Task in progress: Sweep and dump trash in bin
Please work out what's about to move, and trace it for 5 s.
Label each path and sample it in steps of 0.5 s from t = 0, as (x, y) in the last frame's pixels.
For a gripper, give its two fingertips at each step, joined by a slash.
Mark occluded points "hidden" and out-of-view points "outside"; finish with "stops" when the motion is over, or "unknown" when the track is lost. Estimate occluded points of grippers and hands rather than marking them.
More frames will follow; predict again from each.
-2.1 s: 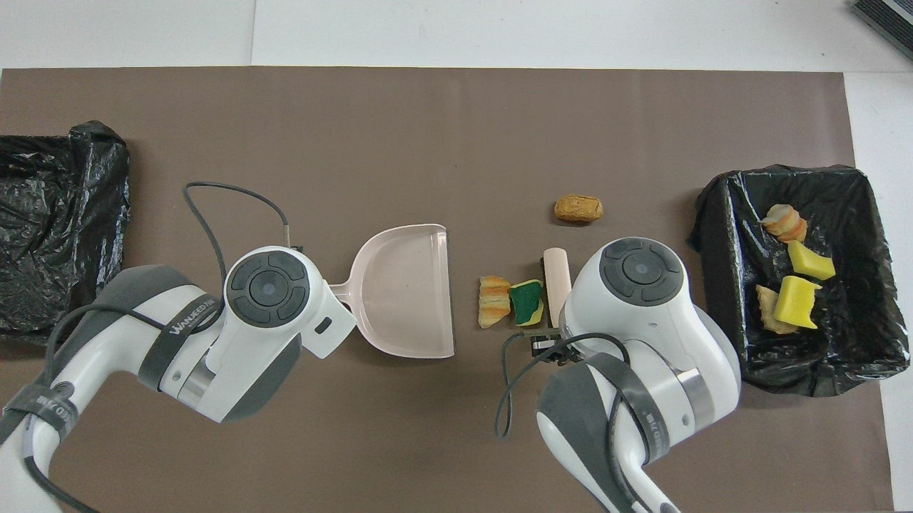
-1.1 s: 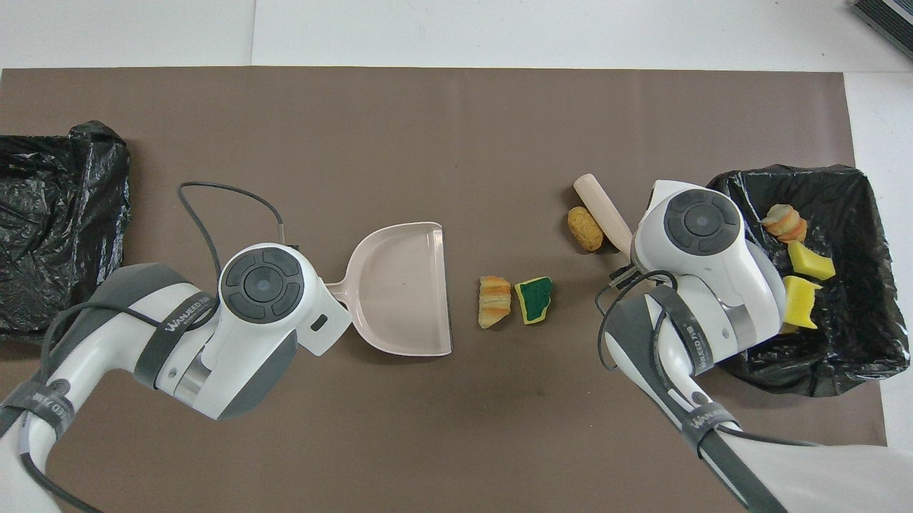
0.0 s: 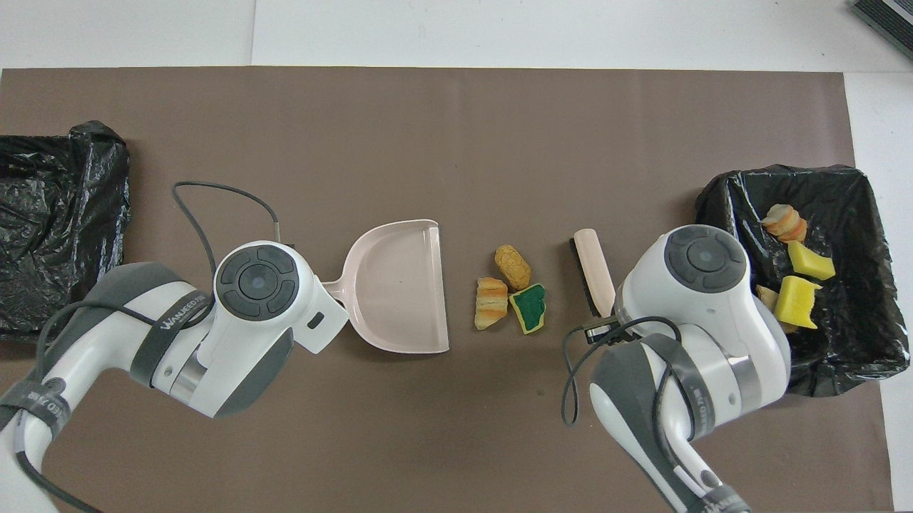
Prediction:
pink dustpan: (379, 286) (379, 286) (379, 286) (371, 284) (356, 280) (353, 277) (299, 261) (210, 256) (65, 278) (7, 291) hidden
beige hand brush: (605, 305) (560, 328) (487, 321) (429, 319) (426, 335) (428, 338) (421, 383) (408, 422) (392, 436) (382, 450) (382, 450)
brown oval nugget: (514, 265) (514, 265) (466, 254) (383, 271) (362, 260) (362, 258) (309, 240) (223, 231) (84, 247) (1, 252) hidden
striped croissant piece: (491, 302) (491, 302) (433, 314) (382, 315) (368, 316) (368, 314) (312, 300) (222, 298) (78, 321) (0, 331) hidden
green and yellow sponge: (529, 308) (527, 308) (464, 298) (405, 298) (399, 308) (396, 297) (342, 278) (252, 271) (103, 292) (10, 298) hidden
robot's left gripper: (291, 301)/(291, 283) (291, 301)/(291, 283) (291, 301)/(291, 283) (287, 300)/(286, 282) (271, 296)/(270, 278) (270, 294)/(269, 276) (235, 275)/(234, 257) (111, 262)/(112, 241) outside outside outside
robot's right gripper: (627, 329)/(613, 333) (572, 360)/(557, 361) (495, 352)/(481, 352) (431, 354)/(416, 354) (436, 378)/(420, 379) (436, 375)/(419, 376) (454, 411)/(436, 411) (416, 465)/(400, 466) (402, 475)/(387, 476) (410, 458)/(363, 462) (449, 392)/(389, 400)

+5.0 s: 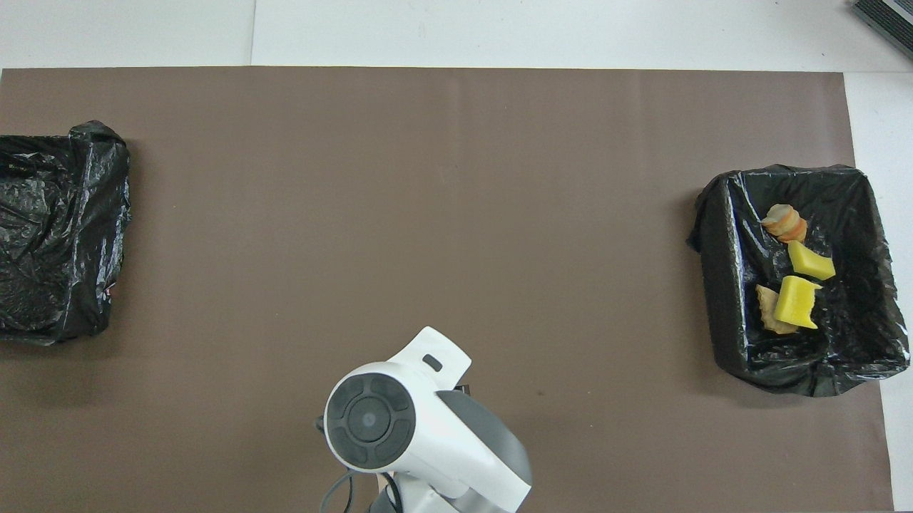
pink dustpan: hidden hidden hidden hidden hidden hidden (3, 192) (8, 187) (27, 161) (134, 172) (269, 200)
striped croissant piece: hidden hidden hidden hidden hidden (3, 211) (25, 211) (43, 211) (43, 211) hidden hidden
green and yellow sponge: hidden hidden hidden (10, 244) (12, 242) (15, 243) (29, 247) (40, 249) (40, 249) hidden hidden
robot's left gripper: outside outside outside outside outside outside outside outside outside (65, 261)/(37, 253) (263, 276)/(240, 274)
robot's right gripper: (444, 398)/(384, 405) (540, 307)/(475, 321) (658, 243)/(592, 255) (803, 219)/(733, 224) (880, 237)/(806, 232) stops

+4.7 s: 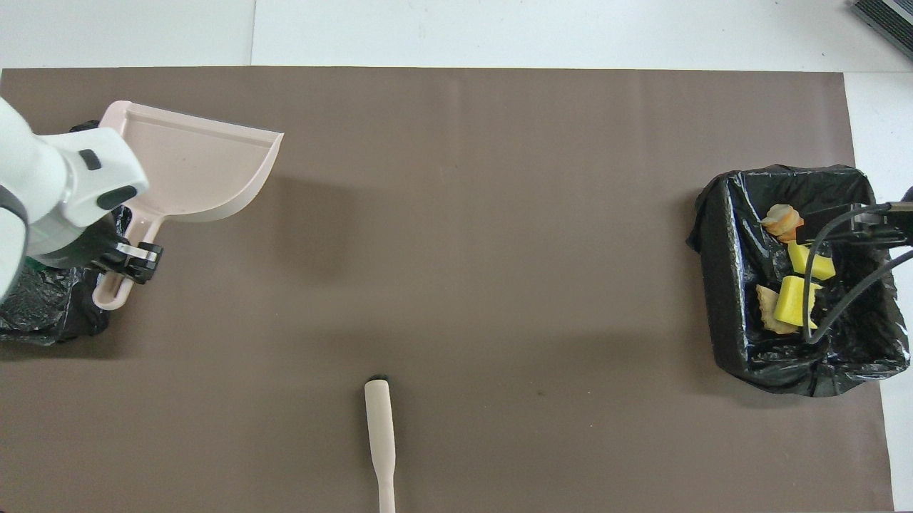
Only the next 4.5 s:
pink dustpan: (181, 182) (315, 209) (394, 230) (415, 242) stops
robot's left gripper: (144, 275)/(119, 270) (321, 285)/(299, 285) (401, 306)/(382, 306) (413, 314)/(395, 312) (413, 311)/(395, 310) (416, 300)/(367, 299) (355, 246)/(295, 247) (238, 232)/(169, 230) (145, 243)/(69, 240) (71, 251)/outside

